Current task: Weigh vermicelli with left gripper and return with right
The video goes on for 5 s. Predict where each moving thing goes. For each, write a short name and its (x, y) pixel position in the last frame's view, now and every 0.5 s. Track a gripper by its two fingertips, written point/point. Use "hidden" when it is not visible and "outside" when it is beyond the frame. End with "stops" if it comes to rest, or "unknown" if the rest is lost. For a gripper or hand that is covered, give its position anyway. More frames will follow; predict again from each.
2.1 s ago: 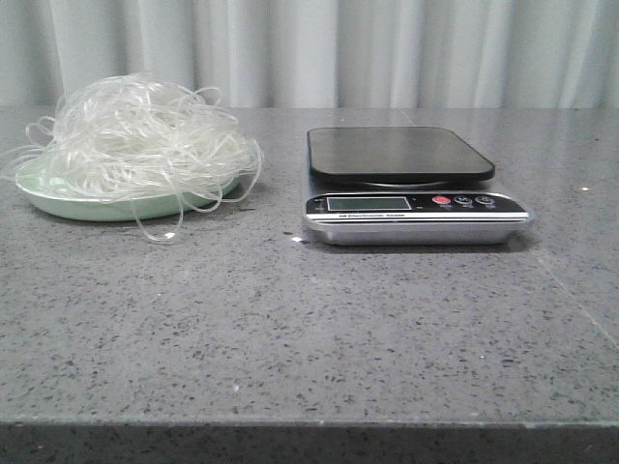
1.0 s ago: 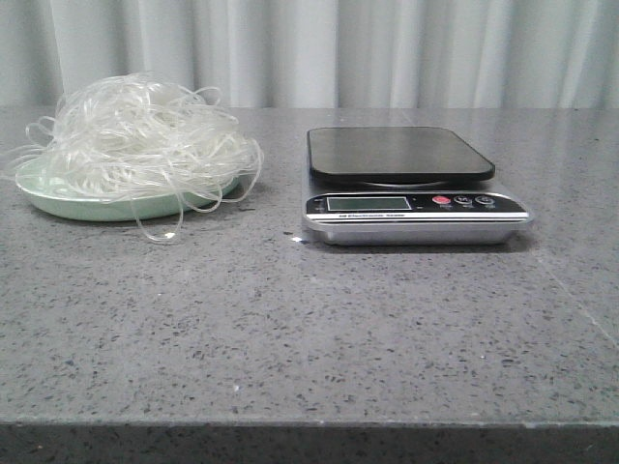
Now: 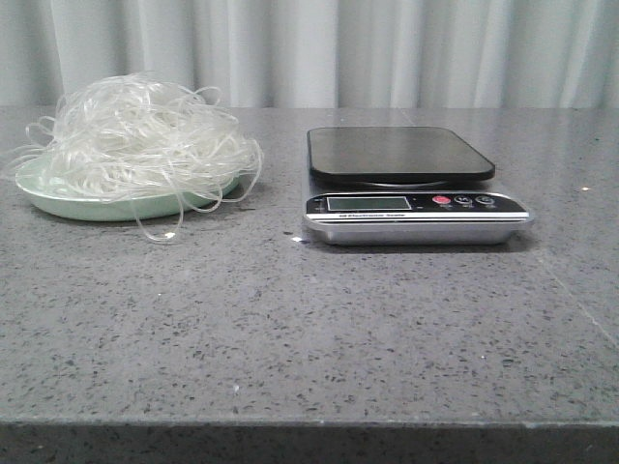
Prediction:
white vermicelli bundle: (145, 143) (145, 143) (145, 143) (145, 143) (146, 149) (145, 147) (135, 90) (292, 24) (398, 78) (397, 116) (396, 114)
left gripper: outside outside outside (45, 40)/(130, 36) (66, 128)/(164, 141) (104, 131)/(141, 137) (112, 33)/(144, 41) outside outside (371, 74)/(408, 86) (344, 60)/(414, 90)

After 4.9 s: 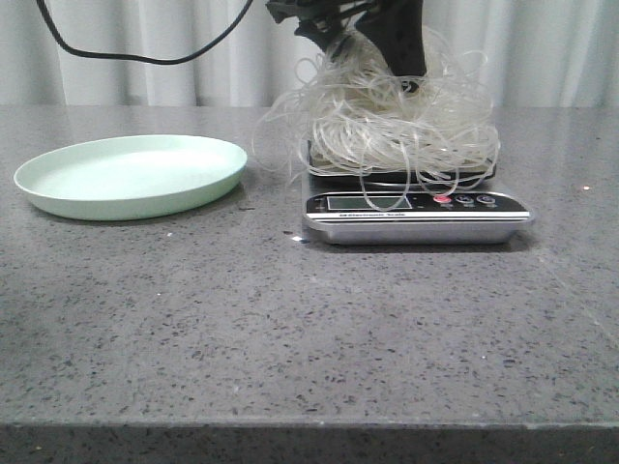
right gripper: outside outside outside outside outside outside outside outside outside (346, 27)/(420, 24) (338, 91)/(413, 86)

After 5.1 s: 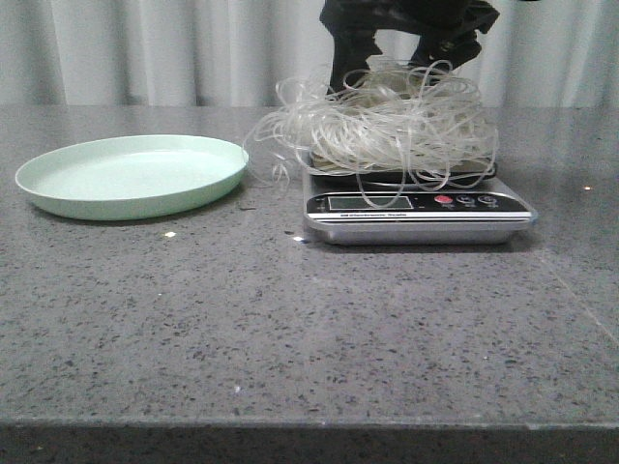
white vermicelli bundle: (393, 126) (393, 123) (393, 109) (330, 26) (158, 54) (143, 132) (144, 138) stops
right gripper: (336, 106)/(412, 101) (354, 108)/(408, 102) (359, 63)/(403, 55) outside outside (120, 84)/(173, 79) (118, 104)/(179, 103) (109, 105)/(186, 113) outside outside outside

